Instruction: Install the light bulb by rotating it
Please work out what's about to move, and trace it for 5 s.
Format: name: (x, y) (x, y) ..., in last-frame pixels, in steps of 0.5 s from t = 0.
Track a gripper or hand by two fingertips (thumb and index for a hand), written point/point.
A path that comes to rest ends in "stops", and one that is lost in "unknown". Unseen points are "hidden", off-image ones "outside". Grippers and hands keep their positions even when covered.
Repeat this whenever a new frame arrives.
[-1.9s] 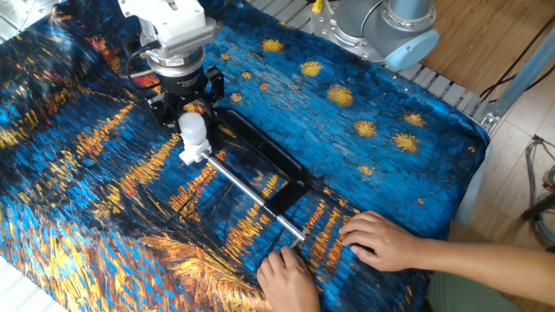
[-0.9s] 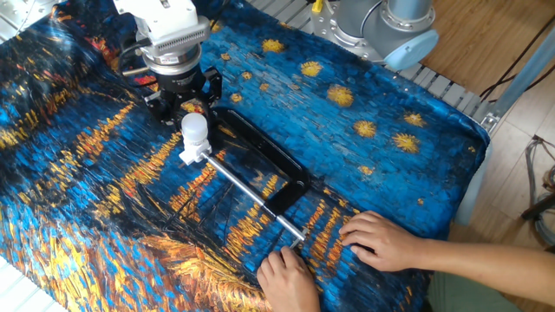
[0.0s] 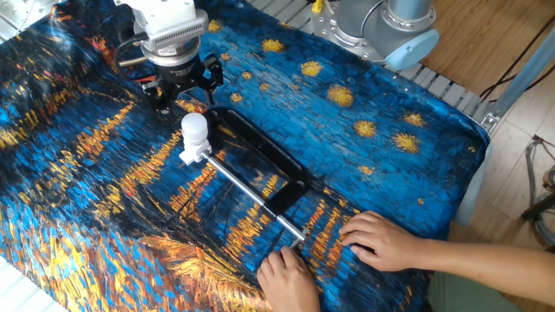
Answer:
gripper: (210, 101)/(176, 116) (212, 104)/(178, 119) (213, 113)/(180, 128) (211, 117)/(180, 131) (209, 117)/(181, 130) (209, 119)/(184, 128) (206, 121)/(185, 129) (199, 125)/(181, 130) (194, 129)/(179, 131) stops

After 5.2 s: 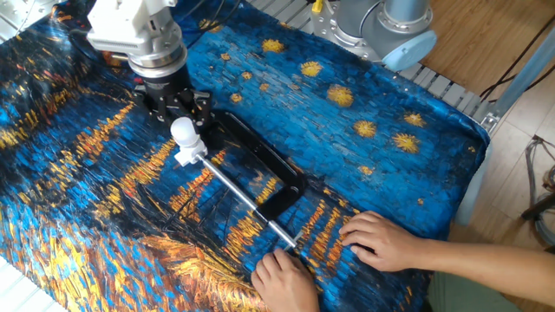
hand on the right: (352, 248)/(343, 242) (352, 248)/(343, 242) (352, 248)/(343, 242) (352, 248)/(343, 243) (305, 229)/(292, 219) (206, 186)/(187, 165) (184, 157)/(179, 129) (179, 151)/(176, 119) (183, 147)/(177, 116) (186, 153)/(190, 120) (222, 168)/(220, 138)
gripper: (199, 131)/(174, 128) (209, 123)/(175, 120) (210, 116)/(173, 118) (207, 110)/(171, 120) (193, 87)/(155, 96) (197, 86)/(155, 95) (202, 97)/(161, 109) (203, 106)/(162, 119) (201, 109)/(161, 123) (198, 110)/(159, 125) (196, 113)/(158, 127)

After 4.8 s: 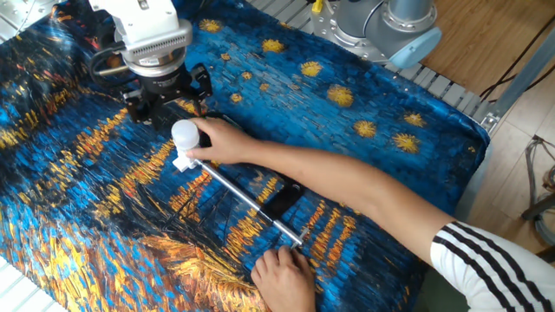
hand on the right: (186, 154)/(191, 120) (276, 187)/(264, 165) (362, 210)/(351, 192) stops
gripper: (197, 111)/(159, 126) (194, 115)/(157, 130) (195, 120)/(158, 135) (195, 122)/(160, 138) (197, 124)/(163, 139) (196, 127)/(166, 141) (195, 130)/(168, 142) (199, 129)/(169, 141) stops

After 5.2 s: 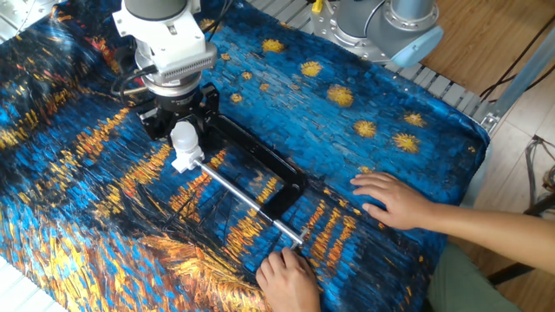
white light bulb: (184, 138) (184, 138) (186, 137) (186, 137) (186, 138) (182, 141) (179, 143) (176, 144) stops
white bulb socket: (187, 159) (187, 159) (187, 159) (187, 159) (187, 160) (184, 164) (181, 166) (179, 169) stops
hand on the right: (363, 206)/(353, 192) (363, 206)/(353, 192) (363, 206)/(353, 192) (363, 206)/(353, 192) (363, 206)/(353, 192) (359, 209)/(349, 194) (337, 222)/(329, 209) (315, 236)/(309, 223) (302, 244)/(297, 231) stops
gripper: (202, 128)/(172, 142) (201, 126)/(172, 141) (202, 125)/(173, 140) (199, 127)/(176, 140) (193, 132)/(176, 140) (190, 138)/(175, 144) (186, 139)/(172, 144) (183, 142)/(169, 145) (178, 143)/(166, 145) (173, 142)/(163, 143) (166, 144)/(158, 144)

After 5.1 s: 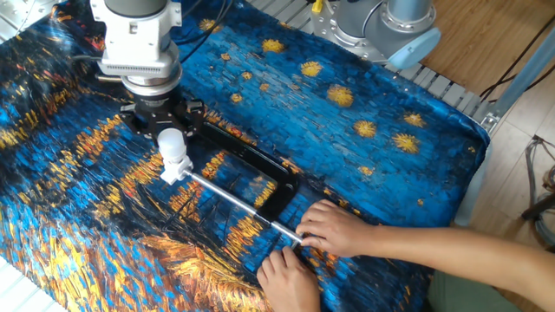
hand on the left: (302, 262)/(286, 247) (302, 262)/(286, 247) (302, 262)/(285, 248) (300, 260)/(280, 252) (291, 243)/(269, 242) (283, 231)/(261, 231) (280, 230)/(257, 229) stops
hand on the right: (303, 243)/(297, 232) (303, 242)/(294, 230) (300, 238)/(289, 225) (286, 223)/(271, 206) (283, 220)/(268, 200) (272, 211)/(261, 197) (271, 214)/(258, 200) (277, 225)/(259, 205) stops
gripper: (164, 144)/(157, 144) (159, 147)/(150, 147) (171, 146)/(144, 144) (182, 134)/(141, 137) (183, 127)/(144, 133) (195, 124)/(156, 132) (197, 123)/(159, 131) (193, 127)/(157, 134) stops

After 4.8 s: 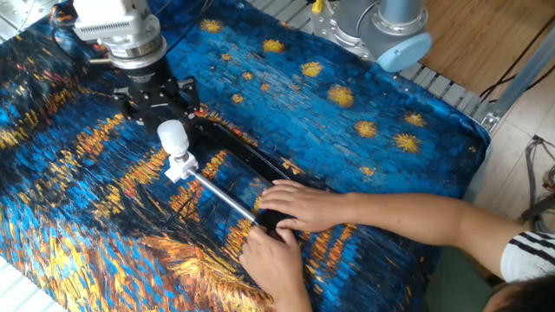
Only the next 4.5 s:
gripper: (190, 127)/(156, 132) (189, 129)/(155, 134) (190, 129)/(158, 134) (192, 129)/(160, 133) (193, 128)/(160, 132) (192, 128)/(160, 132) (188, 131)/(162, 134) (182, 134)/(163, 136) (176, 135)/(162, 136) (175, 141)/(162, 140)

